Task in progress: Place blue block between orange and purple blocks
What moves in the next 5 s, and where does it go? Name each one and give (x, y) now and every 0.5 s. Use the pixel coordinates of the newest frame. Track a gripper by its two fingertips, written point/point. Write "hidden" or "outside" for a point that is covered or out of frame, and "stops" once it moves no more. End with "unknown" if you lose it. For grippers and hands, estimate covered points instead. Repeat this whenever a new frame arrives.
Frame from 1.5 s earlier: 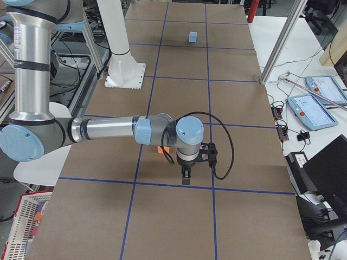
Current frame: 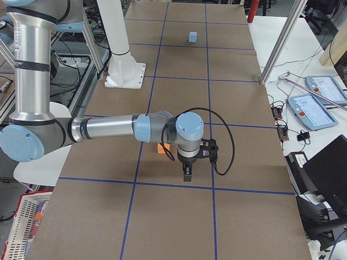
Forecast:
light blue block: (193, 37) (193, 37) (193, 37) (193, 37) (193, 37) (193, 37) (193, 37) (192, 37) (192, 39) (196, 46) (200, 53)
robot's left gripper: outside (202, 8)/(201, 12) (198, 18)/(198, 24) (197, 23)/(196, 30) (198, 27)/(197, 33) (197, 29)/(196, 35) (195, 31)/(193, 37) (192, 34)/(191, 40) (189, 33)/(188, 37) (195, 34)/(195, 37) (197, 52)/(197, 56)

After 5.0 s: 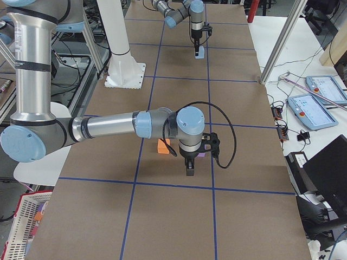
light blue block: (200, 53) (199, 61) (198, 70) (197, 73) stops
robot's left gripper: (197, 52)/(197, 56) (197, 67)/(197, 72) (195, 70)/(195, 75) (195, 71)/(194, 76) (195, 68)/(194, 76) (203, 56)/(203, 64) (205, 36)/(203, 44) (204, 25)/(201, 32) (204, 17)/(200, 25) (204, 10)/(201, 18) (205, 9)/(201, 16)
robot's right gripper: (188, 152)/(190, 171) (189, 152)/(190, 171) (189, 152)/(191, 171) (189, 152)/(191, 171) (190, 151)/(191, 170) (201, 140)/(203, 159) (216, 100)/(218, 116) (214, 71)/(214, 83) (204, 62)/(205, 72) (201, 59)/(203, 68) (200, 61)/(202, 69)

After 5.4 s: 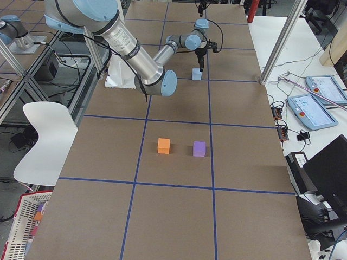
light blue block: (197, 74) (197, 74) (197, 74) (197, 74) (197, 74) (197, 76) (198, 79) (199, 82) (196, 92) (192, 109) (189, 120)
robot's right gripper: (199, 64)/(201, 71) (197, 66)/(199, 74) (195, 69)/(197, 77) (195, 70)/(197, 78) (196, 70)/(197, 77) (197, 68)/(198, 73) (199, 59)/(200, 64) (200, 73)/(200, 78) (196, 89)/(197, 95) (189, 109)/(190, 116) (185, 130)/(186, 138)

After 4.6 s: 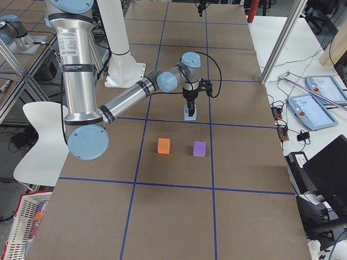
light blue block: (190, 113) (189, 123) (187, 134) (185, 141) (182, 143) (181, 145) (181, 146) (181, 147) (181, 147) (181, 147) hidden
robot's left gripper: (204, 9)/(201, 16) (204, 9)/(201, 16) (204, 9)/(201, 16) (204, 9)/(201, 16) (204, 9)/(201, 16) (204, 9)/(201, 16) (204, 9)/(201, 16) (204, 8)/(200, 16) (204, 9)/(200, 16) (204, 7)/(200, 14) outside/(201, 2)
robot's right gripper: (187, 115)/(188, 123) (185, 132)/(186, 141) (186, 134)/(187, 143) (186, 138)/(187, 147) (182, 139)/(183, 147) (180, 140)/(181, 149) (180, 142)/(181, 150) (180, 141)/(181, 151) (184, 134)/(185, 148) (189, 130)/(190, 146) (182, 148)/(184, 165)

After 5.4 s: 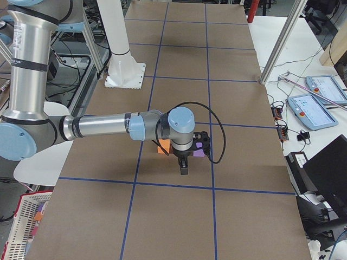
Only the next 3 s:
robot's right gripper: (181, 153)/(183, 172) (176, 161)/(177, 180) (175, 165)/(175, 184) (176, 164)/(177, 184) (176, 161)/(176, 181) stops

